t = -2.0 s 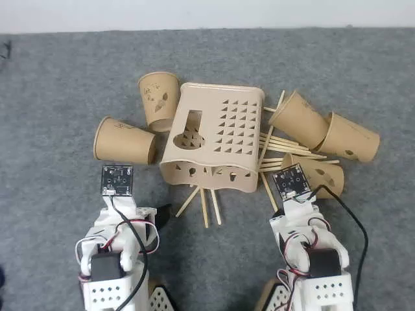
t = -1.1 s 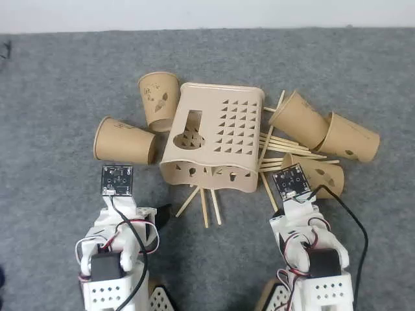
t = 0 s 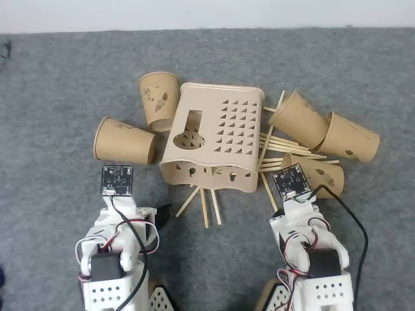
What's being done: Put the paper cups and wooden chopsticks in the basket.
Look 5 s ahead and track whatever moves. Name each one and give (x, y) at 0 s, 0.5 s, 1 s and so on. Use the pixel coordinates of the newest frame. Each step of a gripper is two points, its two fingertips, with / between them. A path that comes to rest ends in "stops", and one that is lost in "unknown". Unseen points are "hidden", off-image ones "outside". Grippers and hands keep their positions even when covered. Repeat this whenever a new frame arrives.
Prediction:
left gripper: (123, 196)/(171, 204) (123, 196)/(171, 204) (123, 196)/(171, 204) (123, 196)/(171, 204) (123, 196)/(171, 204) (123, 196)/(171, 204) (123, 196)/(171, 204) (129, 196)/(176, 206) (137, 196)/(183, 209) (143, 198)/(188, 213) (130, 178)/(176, 190)

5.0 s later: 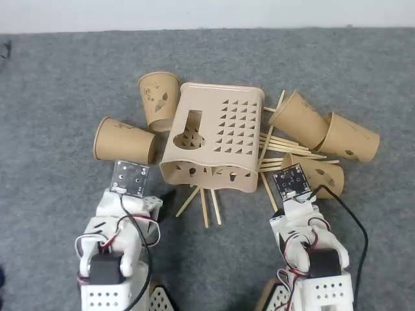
beige plastic basket: (213, 137) (213, 137) (213, 137) (213, 137) (213, 137) (213, 136) (213, 134) (212, 134) (209, 131) stops
brown paper cup: (160, 101) (160, 101) (160, 101) (160, 101) (160, 101) (160, 101) (159, 101) (158, 101) (151, 102) stops
wooden chopstick: (200, 177) (200, 177) (200, 177) (200, 177) (200, 177) (200, 177) (199, 176) (197, 176) (196, 172) stops
left gripper: (130, 178)/(176, 190) (145, 156)/(189, 170) (135, 163)/(181, 175) (128, 161)/(174, 174) (137, 146)/(175, 170) (142, 149)/(178, 164) (144, 147)/(179, 156) (148, 150)/(180, 158) (153, 148)/(170, 153) (157, 147)/(168, 153) (159, 146)/(171, 155)

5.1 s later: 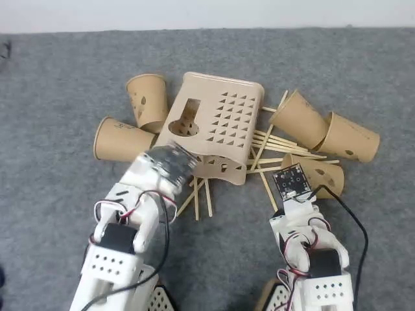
beige plastic basket: (210, 128) (210, 128) (210, 128) (210, 128) (210, 128) (211, 126) (214, 118) (217, 110) (215, 104) (192, 108) (177, 165)
wooden chopstick: (205, 167) (205, 167) (205, 167) (205, 167) (205, 167) (205, 168) (206, 173) (207, 178) (207, 181) stops
left gripper: (160, 146)/(171, 155) (164, 142)/(174, 159) (166, 131)/(177, 152) (173, 126)/(184, 149) (177, 135)/(188, 155) (183, 132)/(190, 151) (185, 114)/(191, 131) (186, 96)/(191, 110) (184, 82)/(188, 94) (166, 84)/(170, 93) (149, 133)/(153, 142)

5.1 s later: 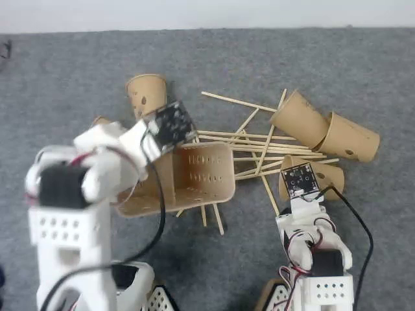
beige plastic basket: (174, 179) (139, 186) (102, 172) (99, 167) (96, 162) (95, 159) (95, 159) (94, 158) (94, 156) stops
brown paper cup: (117, 141) (110, 142) (110, 126) (108, 128) (106, 130) (105, 131) (105, 131) (105, 130) (104, 129) stops
left gripper: (146, 146)/(150, 154) (113, 159)/(117, 167) (77, 152)/(82, 159) (65, 137)/(84, 153) (53, 123)/(86, 147) (49, 126)/(93, 147) (57, 153)/(105, 156) (64, 167)/(113, 159) (69, 161)/(115, 155) (71, 157)/(117, 152) (71, 157)/(117, 152)
right gripper: (287, 207)/(300, 201) (287, 207)/(300, 201) (287, 207)/(300, 201) (287, 207)/(300, 201) (287, 207)/(300, 201) (290, 204)/(304, 199) (300, 196)/(314, 193) (302, 187)/(318, 184) (292, 178)/(312, 170) (283, 174)/(303, 166) (265, 179)/(286, 170)

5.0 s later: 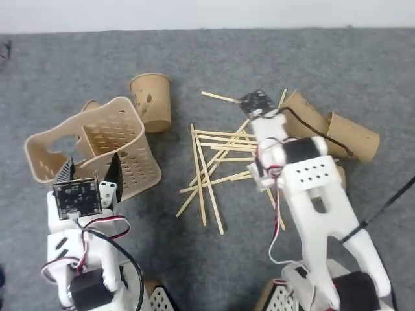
beige plastic basket: (95, 154) (95, 154) (95, 154) (95, 154) (95, 154) (95, 154) (95, 154) (95, 154) (95, 154) (79, 153) (89, 146)
brown paper cup: (103, 127) (103, 127) (103, 127) (103, 127) (103, 127) (103, 127) (103, 127) (103, 127) (103, 127) (105, 113) (102, 112)
brown paper cup: (313, 179) (324, 180) (334, 181) (355, 178) (374, 172) (379, 169) (384, 167) (380, 157) (377, 148) (338, 106) (294, 91)
left gripper: (71, 157)/(117, 152) (71, 157)/(117, 152) (71, 157)/(117, 152) (71, 157)/(117, 152) (71, 157)/(117, 152) (71, 157)/(117, 152) (71, 157)/(117, 152) (71, 157)/(117, 152) (71, 157)/(117, 152) (48, 175)/(90, 158) (31, 193)/(64, 165)
right gripper: (265, 179)/(286, 170) (284, 178)/(304, 170) (304, 177)/(322, 171) (334, 175)/(352, 171) (358, 172)/(375, 170) (360, 167)/(379, 166) (361, 163)/(382, 162) (363, 155)/(384, 154) (364, 147)/(385, 145) (326, 115)/(356, 100) (281, 103)/(312, 83)

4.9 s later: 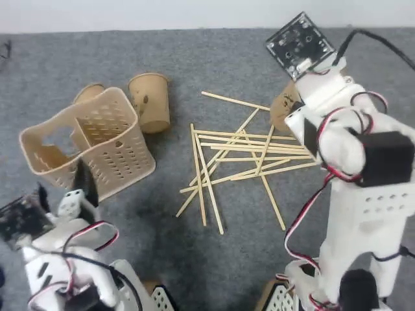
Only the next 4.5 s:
brown paper cup: (307, 98) (239, 65) (126, 58) (91, 94) (63, 125) (60, 135) (58, 146) stops
left gripper: (39, 183)/(80, 158) (0, 233)/(0, 194) (0, 233)/(11, 194) (0, 233)/(20, 196) (0, 233)/(27, 197) (0, 233)/(27, 197) (0, 233)/(27, 197) (0, 227)/(26, 191) (0, 211)/(24, 175) (0, 192)/(29, 161)
right gripper: (294, 107)/(326, 89) (226, 87)/(257, 61) (113, 84)/(144, 58) (88, 120)/(108, 94) (66, 151)/(76, 124) (54, 161)/(58, 127) (42, 172)/(40, 130) (141, 109)/(165, 63) (274, 107)/(310, 86) (306, 127)/(342, 113)

